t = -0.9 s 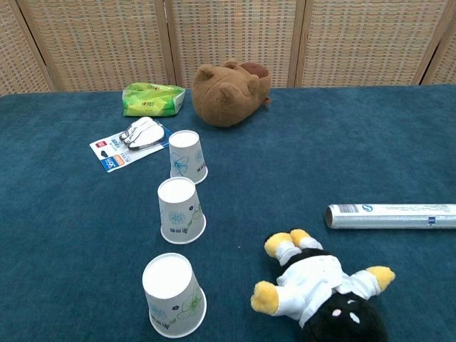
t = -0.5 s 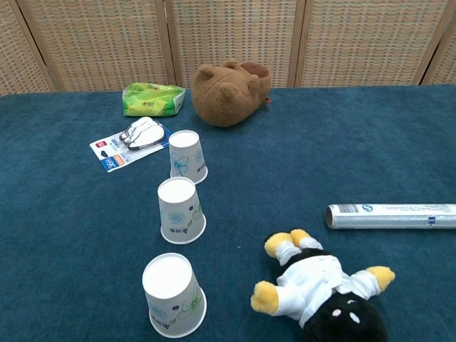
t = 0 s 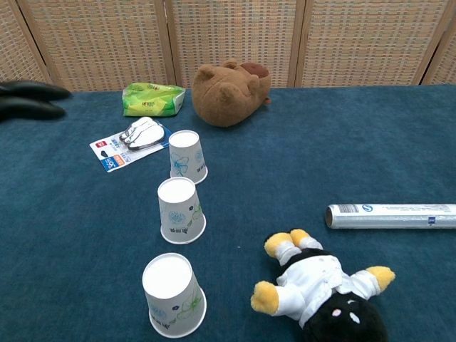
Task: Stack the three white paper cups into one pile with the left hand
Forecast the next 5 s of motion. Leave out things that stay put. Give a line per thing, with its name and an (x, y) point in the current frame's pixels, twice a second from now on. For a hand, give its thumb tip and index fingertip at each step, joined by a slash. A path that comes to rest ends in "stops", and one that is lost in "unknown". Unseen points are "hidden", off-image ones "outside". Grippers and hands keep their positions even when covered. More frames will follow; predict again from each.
white paper cup with green flower: (175, 296) (175, 296) (176, 295) (182, 278) (192, 219) (173, 166) (168, 172) (175, 183) (180, 199) stops
left robot hand: (0, 167)/(66, 113) (112, 289)/(208, 245) (139, 292)/(202, 264) (155, 277)/(205, 253) (166, 221)/(210, 190) (151, 173)/(185, 137) (151, 180)/(185, 146) (148, 181)/(196, 136) (141, 187)/(207, 125) (146, 155)/(203, 88) (160, 149)/(202, 89)

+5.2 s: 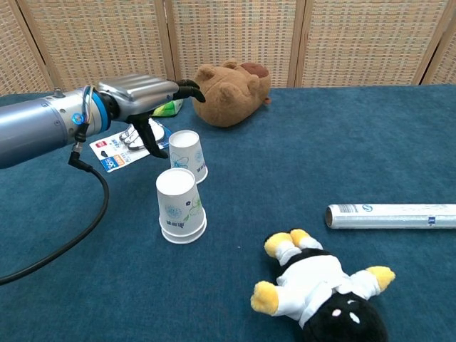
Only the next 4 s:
white paper cup with blue flower: (187, 157) (187, 157) (186, 133) (166, 123) (161, 155) (181, 174) (179, 199) stops
left robot hand: (167, 156)/(204, 101) (177, 165)/(194, 133) (175, 140)/(192, 106) (151, 130)/(177, 94) (140, 160)/(180, 118) (152, 174)/(211, 115) (145, 173)/(215, 88) (119, 163)/(175, 68) outside

